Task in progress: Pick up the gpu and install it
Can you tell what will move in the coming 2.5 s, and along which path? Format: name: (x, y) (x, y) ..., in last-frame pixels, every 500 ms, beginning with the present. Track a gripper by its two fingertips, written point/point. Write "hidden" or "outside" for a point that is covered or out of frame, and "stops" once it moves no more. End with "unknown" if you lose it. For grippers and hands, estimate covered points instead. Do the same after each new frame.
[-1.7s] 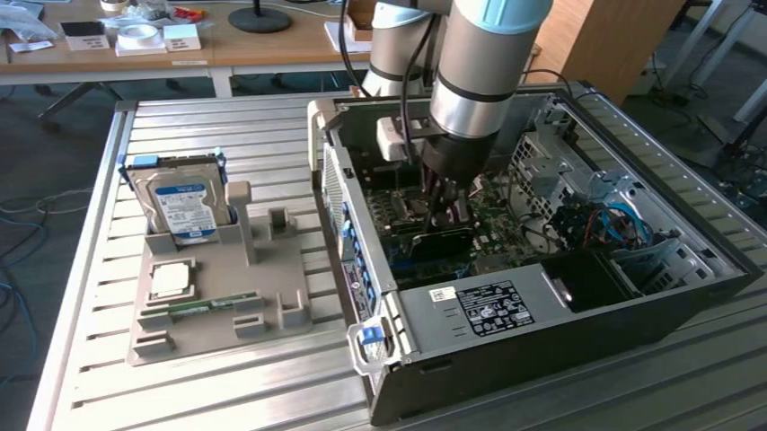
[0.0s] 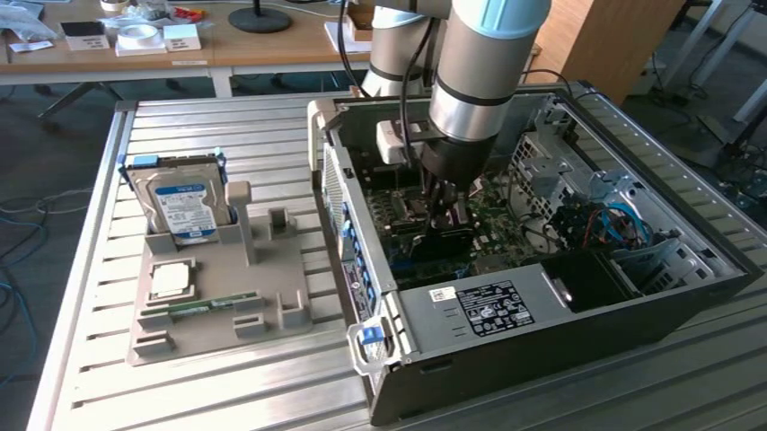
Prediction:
gripper: (431, 232)/(432, 232) (431, 232)/(431, 233) (431, 232)/(431, 233) (432, 228)/(433, 228) (435, 220)/(435, 220) (438, 210)/(438, 211)

